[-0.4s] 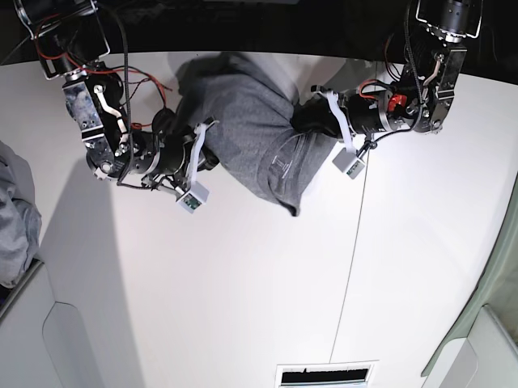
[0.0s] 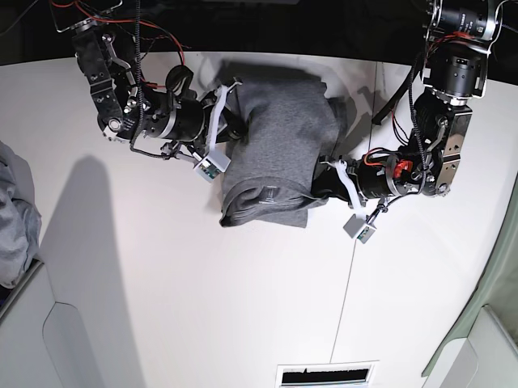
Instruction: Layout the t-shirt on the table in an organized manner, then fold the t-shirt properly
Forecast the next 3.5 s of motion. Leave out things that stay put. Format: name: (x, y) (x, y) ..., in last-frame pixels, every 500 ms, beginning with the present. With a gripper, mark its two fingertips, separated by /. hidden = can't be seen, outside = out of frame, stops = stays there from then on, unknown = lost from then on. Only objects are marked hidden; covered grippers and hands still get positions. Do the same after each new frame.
robot's left gripper: (307, 191)/(306, 191) (336, 195)/(335, 195) (339, 192)/(320, 173) (357, 209)/(340, 197) (324, 145)/(322, 144) (319, 137)/(317, 136) (356, 135)/(353, 133) (394, 42)/(392, 39)
robot's right gripper: (246, 143)/(246, 143) (267, 202)/(267, 202) (287, 210)/(287, 210) (280, 202)/(280, 202) (306, 220)/(306, 220) (295, 220)/(295, 220) (273, 202)/(273, 202) (216, 46)/(216, 46)

